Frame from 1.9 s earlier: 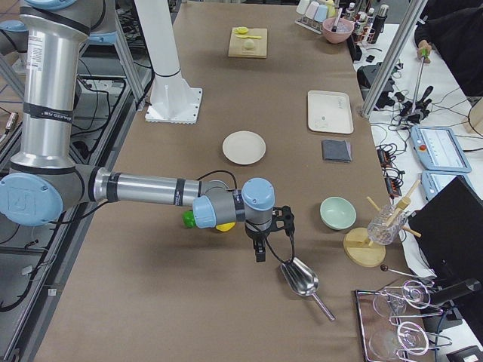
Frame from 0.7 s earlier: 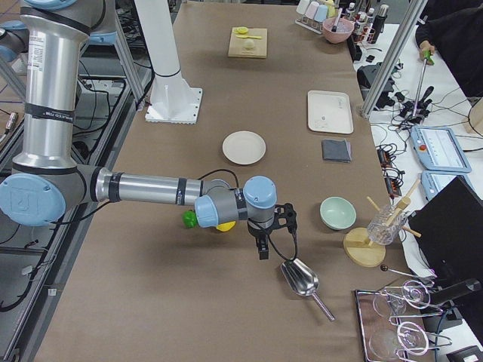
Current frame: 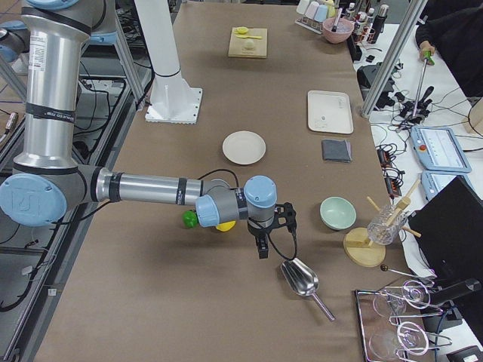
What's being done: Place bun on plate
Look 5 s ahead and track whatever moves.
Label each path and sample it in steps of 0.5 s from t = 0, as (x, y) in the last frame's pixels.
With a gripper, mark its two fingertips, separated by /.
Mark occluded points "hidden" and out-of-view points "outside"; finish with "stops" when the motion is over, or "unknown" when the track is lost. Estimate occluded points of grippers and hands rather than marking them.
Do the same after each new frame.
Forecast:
round cream plate: (244, 148) (244, 148) (244, 148) (244, 148) (244, 148) (244, 148) (244, 148) (247, 141) (251, 131) (254, 121) (251, 112)
left gripper: (263, 259)/(263, 255) (264, 257)/(264, 253) (265, 254)/(264, 251) (263, 239)/(263, 235) (260, 212)/(260, 208) (257, 184)/(257, 180) (252, 172)/(252, 168) (252, 163)/(252, 159) (254, 152)/(254, 149) (254, 142)/(254, 139) (251, 131)/(251, 128)

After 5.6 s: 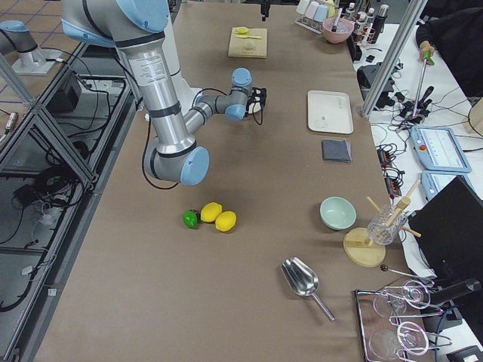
small pale bun: (249, 44) (249, 44) (249, 44) (249, 44) (249, 44) (251, 60) (253, 77) (250, 88) (247, 98) stops
left gripper: (246, 117)/(246, 114) (248, 118)/(248, 114) (249, 119)/(249, 115) (250, 120)/(250, 116) (251, 121)/(251, 117) (261, 147)/(261, 143) (271, 176)/(271, 173) (270, 186)/(270, 182) (268, 195)/(268, 191) (266, 197)/(266, 194) (266, 206)/(266, 203)
right gripper: (263, 21)/(263, 18) (258, 31)/(258, 28) (252, 42)/(252, 38) (249, 47)/(249, 43) (249, 47)/(249, 44) (251, 63)/(251, 59) (253, 80)/(253, 77) (250, 91)/(250, 87) (248, 101)/(248, 97) (246, 103)/(246, 98) (251, 89)/(251, 85)

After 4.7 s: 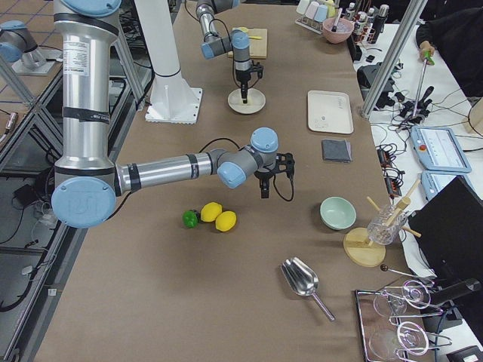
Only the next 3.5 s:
left gripper: (265, 198)/(265, 195) (267, 211)/(266, 207) (268, 223)/(268, 220) (270, 236)/(269, 232) (269, 244)/(268, 241) (268, 253)/(267, 249) stops
right gripper: (245, 103)/(245, 99) (254, 81)/(254, 77) (263, 58)/(263, 54) (272, 35)/(272, 32) (271, 26)/(271, 23) (270, 16)/(270, 13) (271, 14)/(271, 11) (272, 11)/(272, 9)

